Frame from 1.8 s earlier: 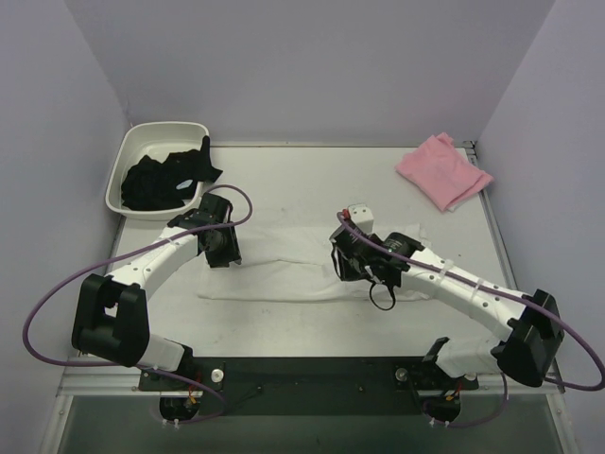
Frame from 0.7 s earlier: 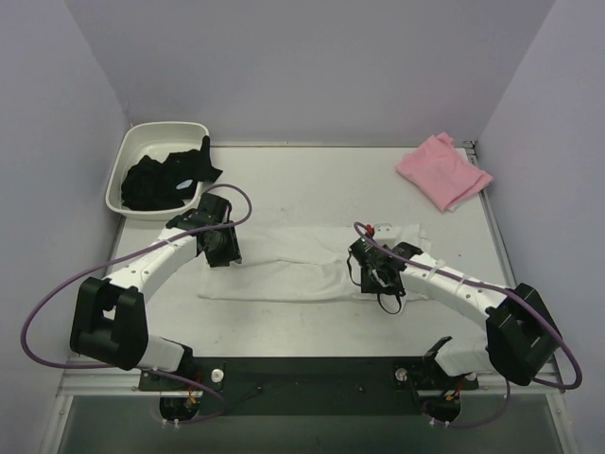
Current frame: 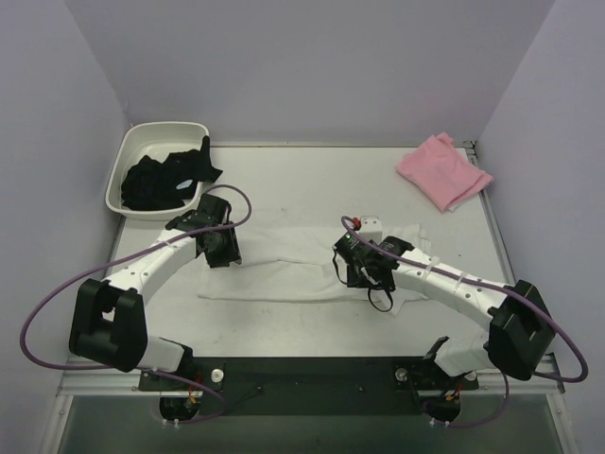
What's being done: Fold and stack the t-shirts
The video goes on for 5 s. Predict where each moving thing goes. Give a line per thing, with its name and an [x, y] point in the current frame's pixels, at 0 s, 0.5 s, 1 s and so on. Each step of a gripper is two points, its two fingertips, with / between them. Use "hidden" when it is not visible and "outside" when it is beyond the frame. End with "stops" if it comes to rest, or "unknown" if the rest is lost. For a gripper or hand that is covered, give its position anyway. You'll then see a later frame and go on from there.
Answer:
white t-shirt: [318, 265] [318, 266] [318, 266] [318, 266] [319, 268] [319, 268] [320, 267] [320, 266] [313, 250] [284, 241] [283, 236]
robot's left gripper: [229, 264]/[240, 261] [229, 264]/[240, 260] [229, 263]/[240, 260] [229, 263]/[240, 260] [229, 263]/[240, 260] [225, 261]/[244, 256] [214, 251]/[243, 243] [208, 251]/[236, 243] [204, 253]/[233, 245] [210, 262]/[237, 254] [208, 259]/[236, 250]
robot's right gripper: [356, 282]/[368, 281] [349, 291]/[360, 290] [347, 293]/[355, 292] [348, 292]/[350, 292] [328, 292]/[345, 290] [342, 249]/[378, 253] [356, 228]/[386, 242] [355, 228]/[382, 243] [335, 196]/[360, 211] [305, 163]/[322, 180] [318, 138]/[336, 153]

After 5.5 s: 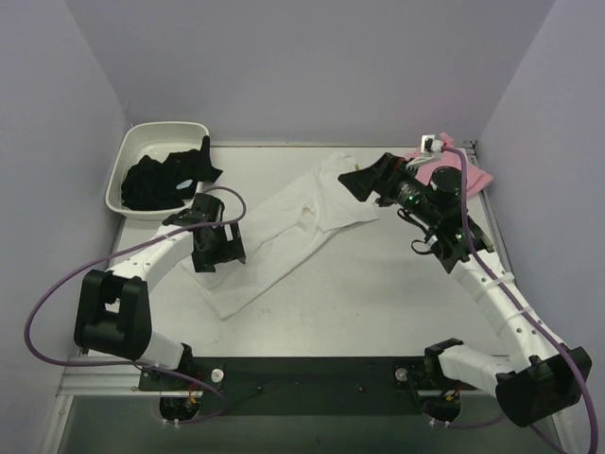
white t-shirt: [283, 235] [291, 233] [331, 235] [354, 239] [356, 242] [356, 242] [354, 242] [348, 240] [338, 238] [332, 237] [326, 237]
robot's left gripper: [216, 270]/[244, 261] [232, 280]/[260, 274] [313, 300]/[343, 304] [363, 312]/[393, 319] [282, 253]/[313, 251] [248, 263]/[279, 258] [241, 262]/[272, 257] [238, 263]/[268, 258] [239, 271]/[268, 266] [242, 285]/[271, 280] [265, 313]/[293, 310]
robot's right gripper: [340, 176]/[362, 177] [347, 209]/[372, 205] [353, 218]/[380, 215] [376, 219]/[409, 220] [354, 217]/[386, 225] [341, 227]/[373, 229] [339, 235]/[370, 236] [327, 233]/[359, 234] [312, 229]/[343, 231] [315, 227]/[348, 229] [356, 246]/[393, 249]

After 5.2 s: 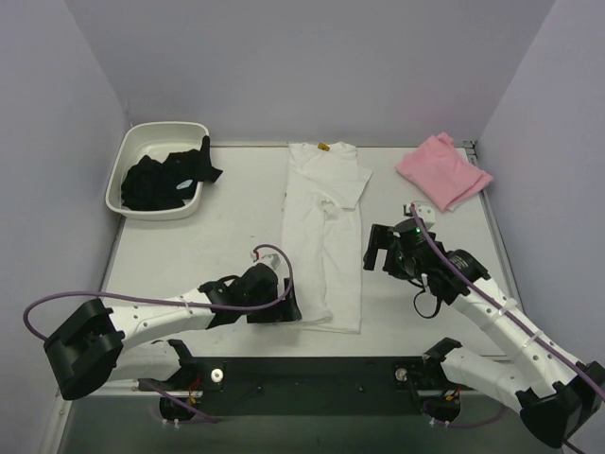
white t-shirt: [323, 236] [323, 236] [323, 236] [323, 236] [323, 236] [323, 236] [323, 236] [323, 236] [323, 238] [322, 244] [320, 249]
robot's left gripper: [273, 317]/[300, 316] [280, 318]/[306, 315] [281, 319]/[300, 315] [291, 317]/[299, 315] [295, 318]/[295, 318] [296, 318]/[296, 318] [297, 318]/[297, 318] [296, 319]/[296, 319] [291, 322]/[291, 322] [293, 324]/[293, 324] [292, 344]/[292, 344]
robot's right gripper: [364, 258]/[401, 263] [370, 268]/[406, 274] [368, 272]/[404, 278] [369, 275]/[405, 280] [356, 306]/[386, 314] [348, 316]/[371, 326] [345, 322]/[361, 330] [350, 326]/[359, 331] [352, 324]/[357, 326] [356, 327]/[358, 327] [361, 339]/[363, 339]

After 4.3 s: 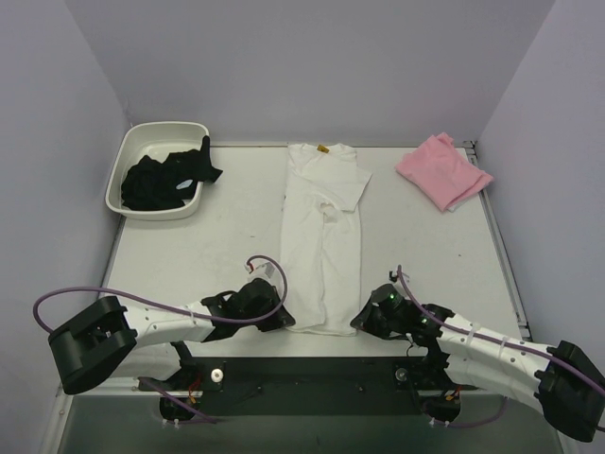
white t-shirt: [322, 239] [320, 251] [320, 247] [320, 234] [320, 222] [319, 218] [315, 214] stops
robot's left gripper: [293, 321]/[293, 321] [293, 336]/[293, 336] [297, 323]/[297, 323] [290, 273]/[290, 273] [298, 240]/[298, 240] [299, 230]/[299, 230] [277, 213]/[294, 206] [282, 202]/[303, 194] [279, 249]/[300, 244] [283, 253]/[302, 249] [283, 256]/[301, 251]
robot's right gripper: [353, 325]/[355, 326] [357, 332]/[360, 333] [356, 314]/[359, 314] [361, 262]/[364, 262] [350, 228]/[352, 228] [355, 219]/[358, 220] [342, 206]/[370, 217] [322, 197]/[354, 203] [309, 224]/[340, 228] [297, 227]/[326, 234] [287, 231]/[314, 242]

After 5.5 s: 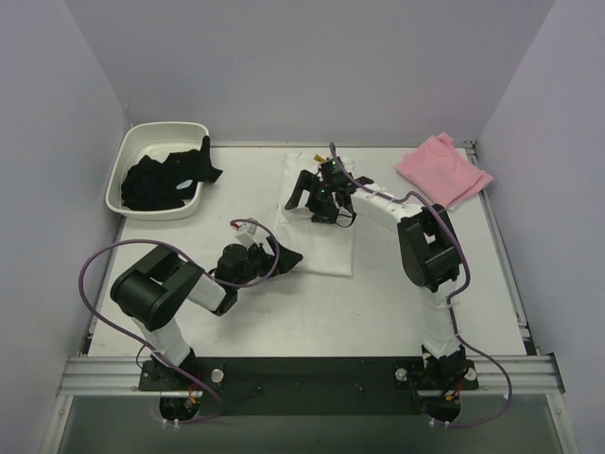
white t-shirt: [315, 214] [318, 216] [319, 217] [319, 217] [318, 218] [316, 221] [316, 242] [314, 259] stops
robot's left gripper: [285, 259]/[302, 255] [290, 265]/[307, 262] [302, 286]/[322, 289] [293, 239]/[321, 240] [273, 261]/[301, 265] [272, 264]/[300, 268] [276, 292]/[305, 296] [261, 312]/[292, 316] [250, 331]/[277, 329] [261, 326]/[278, 321] [265, 323]/[277, 318]
robot's right gripper: [287, 207]/[313, 220] [303, 199]/[331, 209] [334, 229]/[368, 232] [338, 250]/[372, 250] [345, 253]/[379, 253] [342, 262]/[375, 261] [340, 290]/[374, 286] [349, 300]/[385, 297] [351, 291]/[387, 291] [350, 295]/[386, 295] [351, 299]/[387, 298]

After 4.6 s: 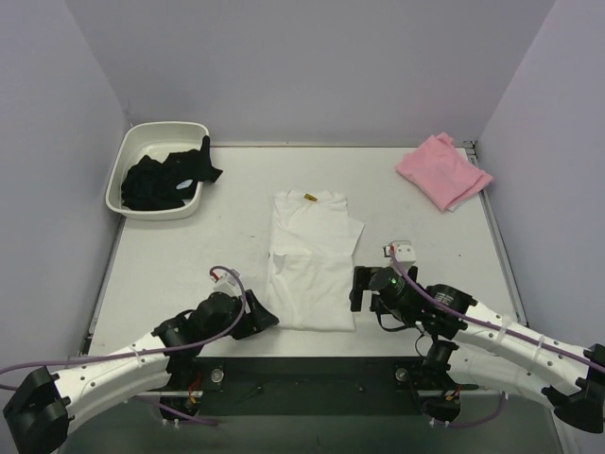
white t-shirt: [312, 261] [312, 261] [312, 261] [312, 261] [312, 261] [312, 261] [312, 261] [308, 265] [304, 271] [303, 258] [303, 241]
robot's left gripper: [261, 326]/[277, 321] [265, 321]/[276, 316] [270, 316]/[273, 314] [271, 315]/[271, 315] [270, 315]/[270, 315] [269, 316]/[269, 316] [270, 316]/[270, 316] [265, 320]/[265, 320] [264, 337]/[264, 337] [273, 286]/[273, 286] [265, 248]/[265, 248]
robot's right gripper: [350, 296]/[387, 295] [351, 300]/[387, 299] [350, 302]/[386, 301] [342, 318]/[375, 319] [336, 325]/[365, 328] [336, 324]/[352, 326] [338, 325]/[347, 327] [341, 329]/[344, 329] [346, 332]/[349, 332] [347, 290]/[351, 290] [348, 233]/[351, 233]

